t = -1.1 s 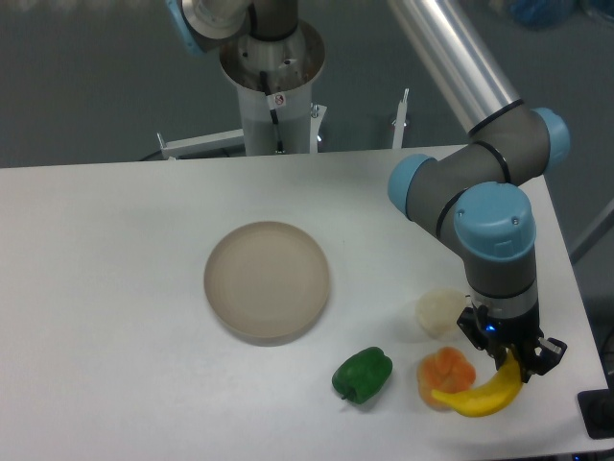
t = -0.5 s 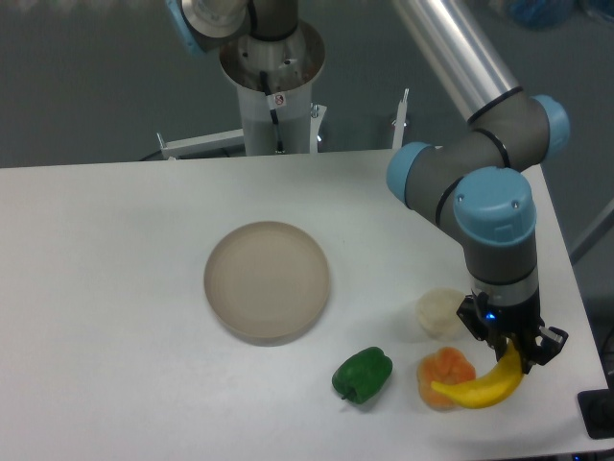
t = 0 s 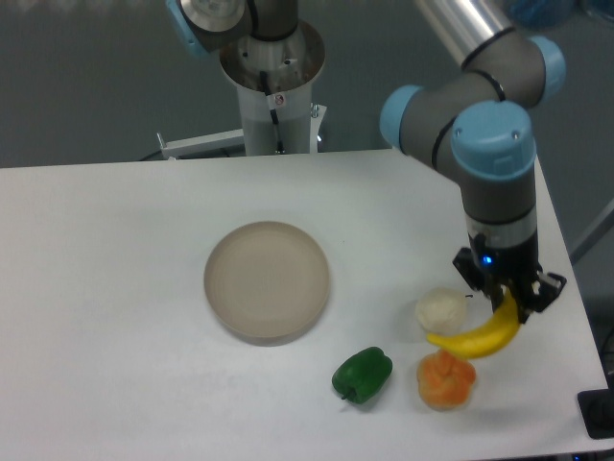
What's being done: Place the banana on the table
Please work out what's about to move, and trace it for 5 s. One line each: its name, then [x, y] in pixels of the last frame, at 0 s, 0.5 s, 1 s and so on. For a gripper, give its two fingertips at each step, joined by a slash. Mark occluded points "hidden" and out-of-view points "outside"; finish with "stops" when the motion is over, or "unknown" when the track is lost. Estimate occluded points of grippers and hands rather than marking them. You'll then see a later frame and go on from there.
yellow banana: [483, 334] [459, 267] [446, 237] [438, 232] [447, 243] [452, 248] [456, 250] [459, 251] stops
gripper: [526, 318]/[500, 308] [486, 256]/[466, 245] [467, 225]/[453, 211] [462, 228]/[447, 216] [472, 244]/[456, 233] [481, 251]/[467, 239] [483, 250]/[468, 238] [485, 251]/[470, 239] [512, 254]/[473, 225] [555, 254]/[507, 229] [556, 290]/[504, 265]

